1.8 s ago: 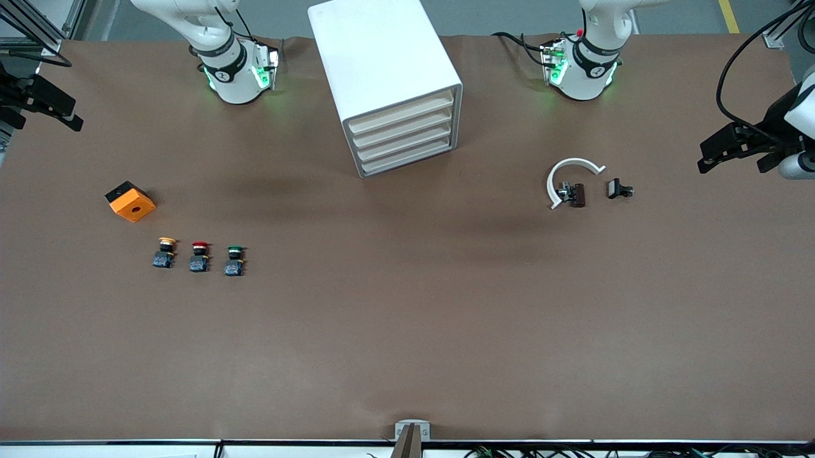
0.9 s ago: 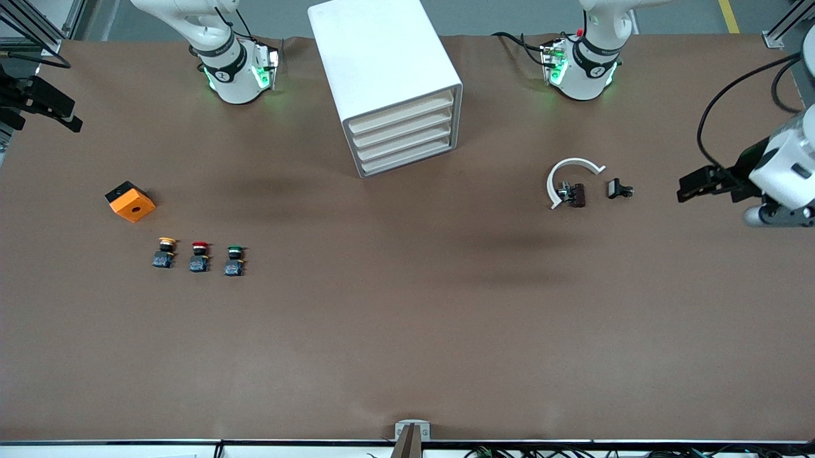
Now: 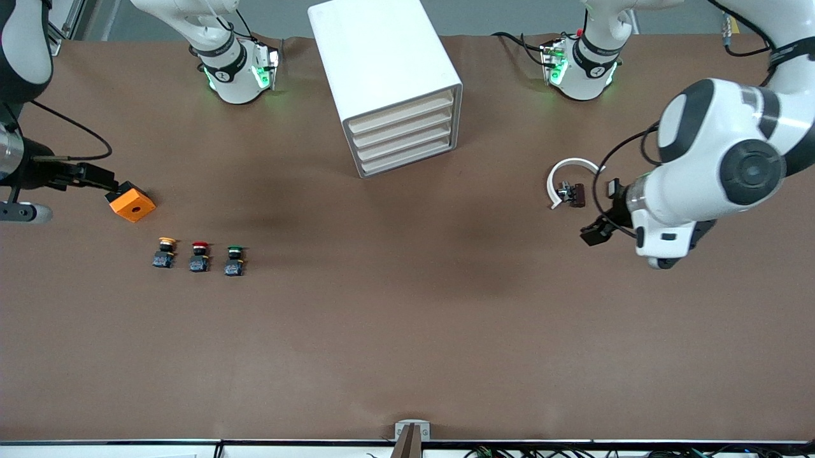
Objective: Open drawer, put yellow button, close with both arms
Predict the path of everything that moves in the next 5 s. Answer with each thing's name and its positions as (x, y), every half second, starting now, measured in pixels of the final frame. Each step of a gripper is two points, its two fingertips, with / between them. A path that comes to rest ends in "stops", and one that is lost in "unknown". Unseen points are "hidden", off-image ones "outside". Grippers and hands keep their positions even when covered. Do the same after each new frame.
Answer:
yellow push button: (164, 253) (164, 253) (164, 253) (164, 253) (164, 253) (163, 253) (161, 252) (160, 252) (161, 252) (171, 248) (210, 232)
robot's left gripper: (583, 232)/(613, 202) (518, 223)/(536, 187) (496, 220)/(511, 184) (482, 229)/(504, 196) (477, 234)/(512, 217) (484, 244)/(523, 239) (490, 248)/(530, 244) (504, 255)/(544, 250) (492, 252)/(526, 233) (461, 223)/(473, 187) (456, 189)/(461, 153)
robot's right gripper: (68, 186)/(115, 188) (65, 234)/(109, 238) (123, 278)/(158, 282) (123, 273)/(157, 276) (135, 261)/(167, 264) (144, 261)/(176, 263) (148, 257)/(178, 258) (148, 256)/(178, 257) (147, 255)/(174, 257) (155, 256)/(168, 257) (138, 247)/(152, 250)

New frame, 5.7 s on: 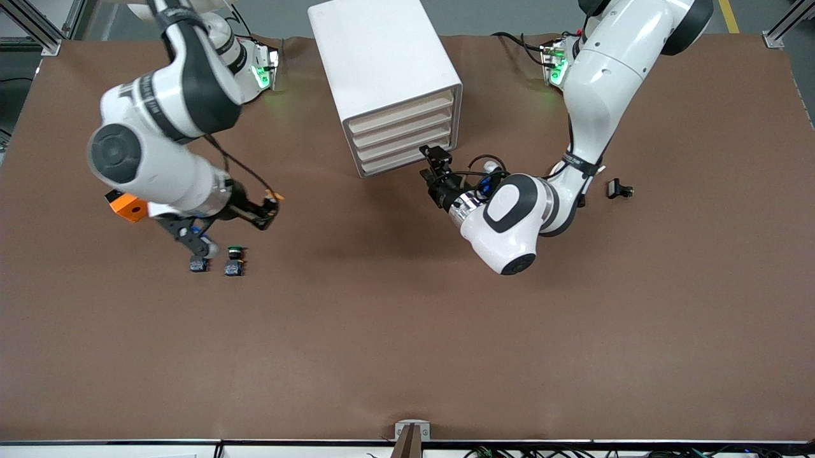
yellow push button: (266, 210) (303, 198) (334, 190) (341, 193) (341, 193) (352, 187) (385, 164) (417, 147) (436, 146) stops
white cabinet drawer: (392, 89) (392, 89) (392, 89) (392, 89) (400, 107) (415, 139) stops
robot's left gripper: (422, 169)/(421, 148) (405, 146)/(402, 129) (395, 128)/(392, 113) (393, 119)/(392, 114) (402, 137)/(401, 133) (422, 180)/(421, 175) (447, 211)/(443, 184) (484, 240)/(487, 204) (508, 257)/(518, 218) (506, 264)/(523, 228) (465, 249)/(492, 220)
robot's right gripper: (255, 210)/(268, 220) (306, 196)/(318, 207) (325, 188)/(337, 199) (333, 192)/(344, 203) (334, 192)/(345, 204) (343, 187)/(354, 199) (376, 164)/(387, 176) (406, 147)/(416, 159) (425, 143)/(435, 154) (424, 146)/(441, 162) (398, 143)/(430, 166)

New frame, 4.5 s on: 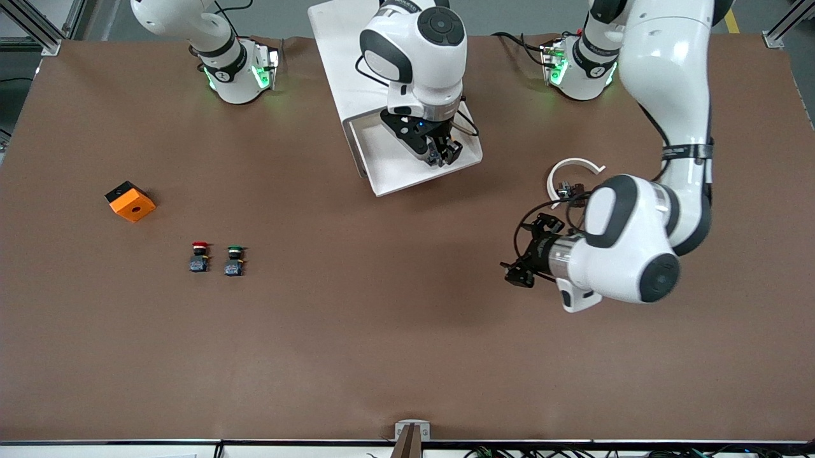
yellow push button: (443, 150) (438, 148) (437, 148) hidden hidden hidden hidden (413, 109) stops
white cabinet drawer: (415, 140) (415, 140) (415, 139) (411, 130) (400, 108) (395, 96) stops
robot's left gripper: (504, 264)/(522, 228) (463, 248)/(490, 219) (438, 230)/(467, 207) (416, 188)/(448, 170) (396, 154)/(428, 140) (391, 146)/(423, 133) (399, 158)/(433, 146) (422, 189)/(457, 177) (467, 214)/(504, 198) (580, 247)/(621, 224) (685, 238)/(737, 218)
robot's right gripper: (423, 146)/(441, 162) (395, 144)/(428, 168) (294, 194)/(338, 207) (169, 216)/(218, 220) (87, 218)/(136, 218) (47, 212)/(96, 210) (41, 209)/(91, 208) (30, 196)/(81, 196) (15, 173)/(67, 173) outside/(51, 153) (4, 157)/(62, 156)

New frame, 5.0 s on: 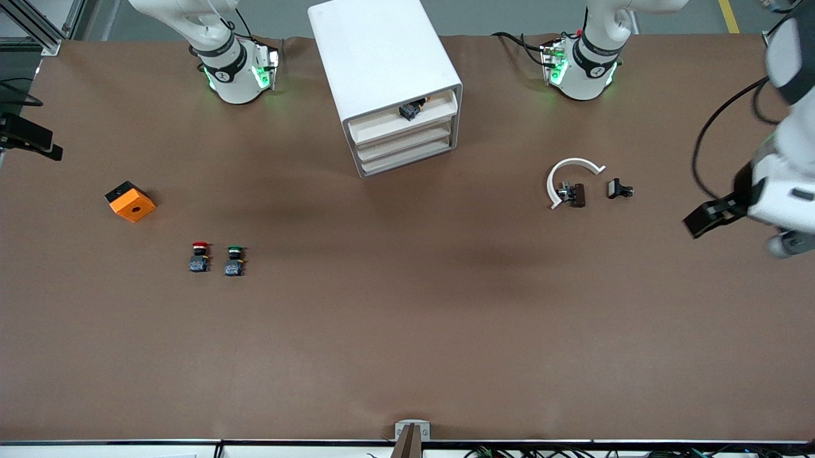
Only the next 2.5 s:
robot's left gripper: (695, 232)/(749, 213) (752, 186)/(807, 175) (709, 147)/(760, 142) (682, 129)/(734, 127) (685, 131)/(737, 128) (690, 131)/(743, 129)
robot's right gripper: (3, 156)/(60, 155) (7, 146)/(63, 145) (11, 141)/(66, 140) stops

